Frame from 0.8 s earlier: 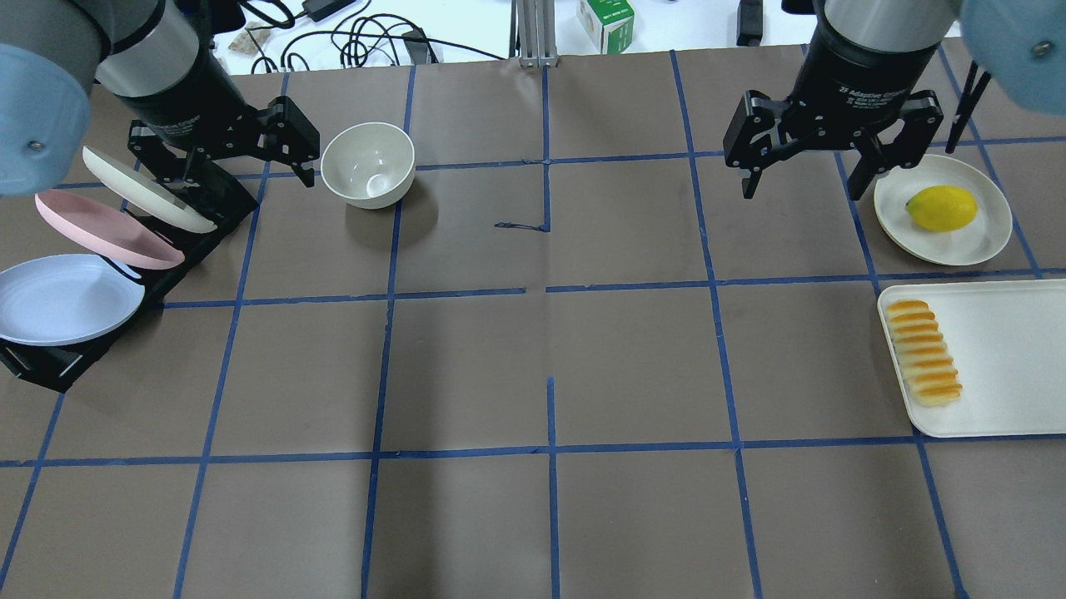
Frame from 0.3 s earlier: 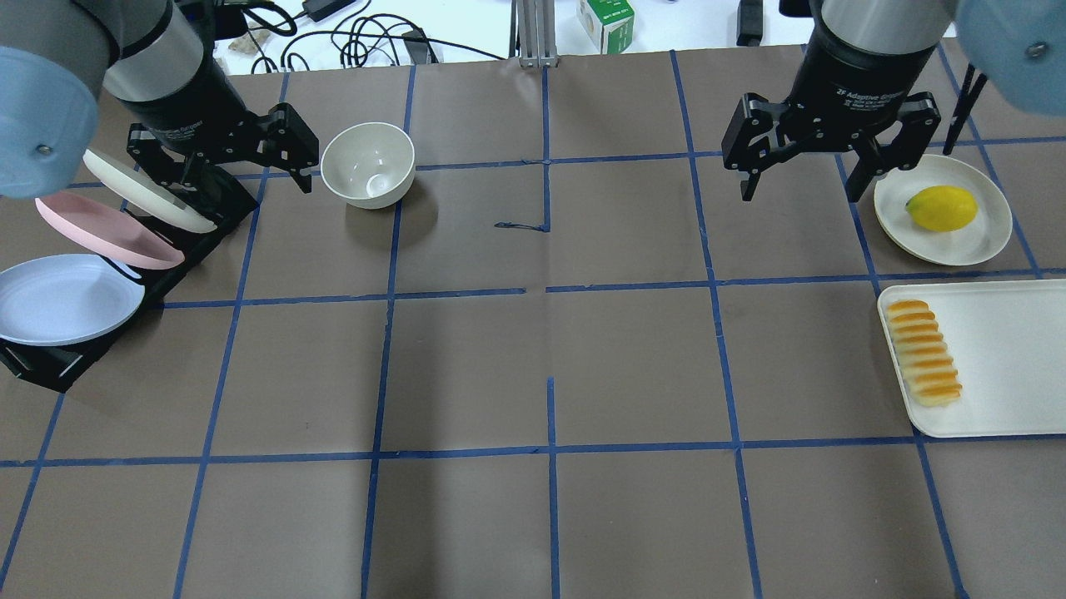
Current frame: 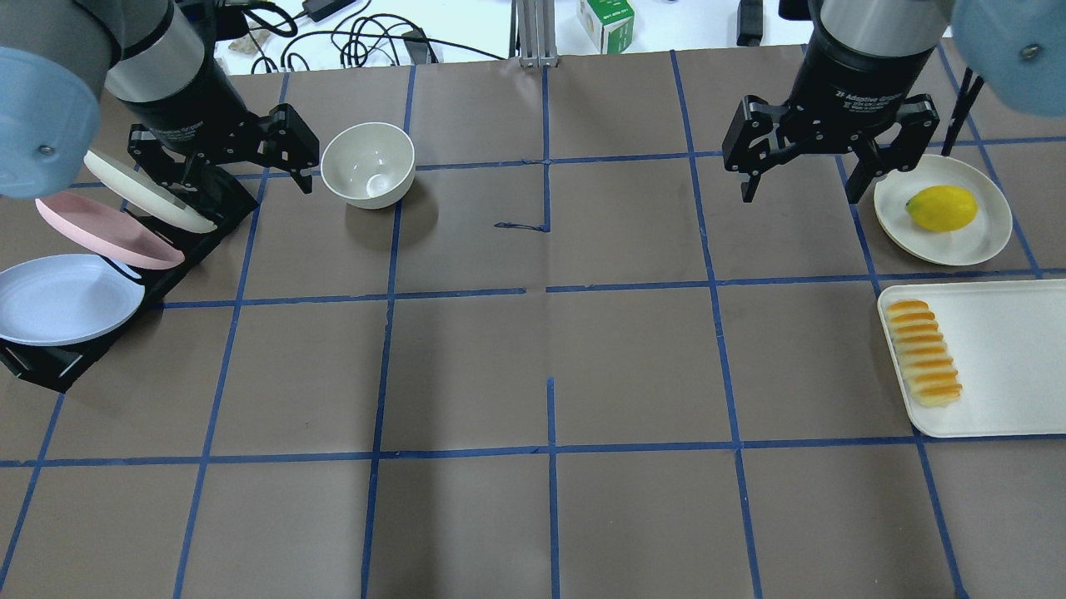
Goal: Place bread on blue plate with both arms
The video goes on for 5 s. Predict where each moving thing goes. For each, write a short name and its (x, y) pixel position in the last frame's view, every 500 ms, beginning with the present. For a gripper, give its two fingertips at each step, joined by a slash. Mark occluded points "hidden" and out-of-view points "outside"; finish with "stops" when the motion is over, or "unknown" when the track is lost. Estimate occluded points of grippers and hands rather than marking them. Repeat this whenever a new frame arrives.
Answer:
blue plate: (65, 299) (65, 299) (65, 299) (65, 299) (65, 299) (65, 299) (64, 301) (62, 320) (89, 349) (253, 327) (423, 302)
ridged golden bread: (924, 351) (924, 351) (924, 351) (924, 351) (924, 351) (927, 353) (935, 351) (960, 301) (943, 231) (870, 231) (797, 234)
robot's left gripper: (224, 199)/(307, 187) (191, 204)/(274, 189) (50, 248)/(134, 216) outside outside outside/(14, 309) outside/(5, 325) outside outside (179, 303)/(179, 303) (404, 256)/(404, 256)
robot's right gripper: (750, 196)/(846, 198) (821, 206)/(911, 206) (894, 244)/(975, 244) (904, 299)/(974, 297) (902, 324)/(966, 324) (897, 339)/(957, 339) (919, 346)/(934, 345) (955, 303)/(966, 303) (935, 220)/(943, 220) (860, 206)/(869, 206) (786, 212)/(795, 212)

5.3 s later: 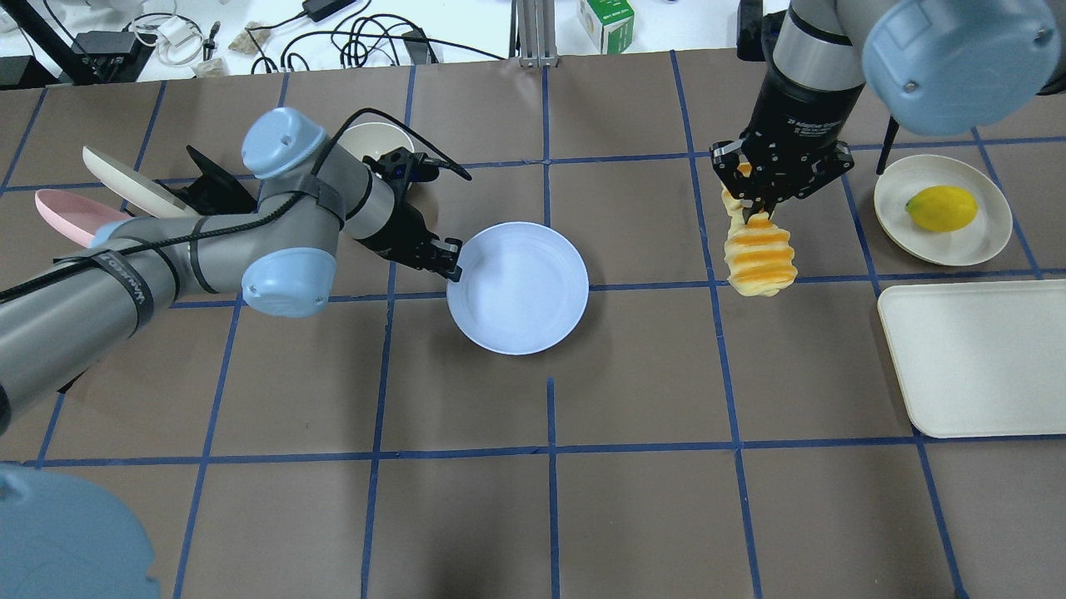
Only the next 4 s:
blue plate: (518, 288) (540, 300) stops
ridged golden bread: (756, 236) (681, 244) (604, 263) (554, 290) (545, 298) stops
robot's left gripper: (456, 273)/(456, 273) (486, 293)/(486, 293) (445, 258)/(472, 259) (352, 224)/(407, 231) (284, 220)/(356, 222) (263, 225)/(342, 226) stops
robot's right gripper: (749, 220)/(758, 220) (677, 227)/(684, 227) (602, 244)/(609, 245) (549, 273)/(556, 273) (533, 284)/(560, 286) (534, 267)/(597, 270) (652, 213)/(729, 218) (714, 215)/(802, 224) (718, 221)/(807, 230)

